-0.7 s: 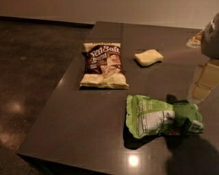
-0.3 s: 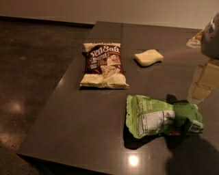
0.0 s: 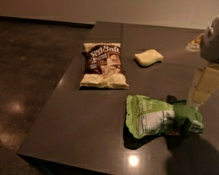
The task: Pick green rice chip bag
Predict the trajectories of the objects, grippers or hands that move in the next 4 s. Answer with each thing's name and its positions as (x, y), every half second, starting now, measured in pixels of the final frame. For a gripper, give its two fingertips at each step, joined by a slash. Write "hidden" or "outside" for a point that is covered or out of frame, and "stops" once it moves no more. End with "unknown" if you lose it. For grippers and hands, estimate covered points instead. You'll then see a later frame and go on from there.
green rice chip bag: (164, 117) (164, 117) (164, 117) (164, 117) (164, 117) (164, 116) (168, 108) (171, 93) (175, 72)
robot gripper: (187, 48)/(192, 106) (183, 62)/(191, 122) (177, 74)/(185, 135) (169, 84)/(179, 144) (166, 95)/(172, 139) (166, 103)/(167, 130) (170, 93)/(170, 118) (176, 76)/(174, 101) (181, 53)/(179, 82)

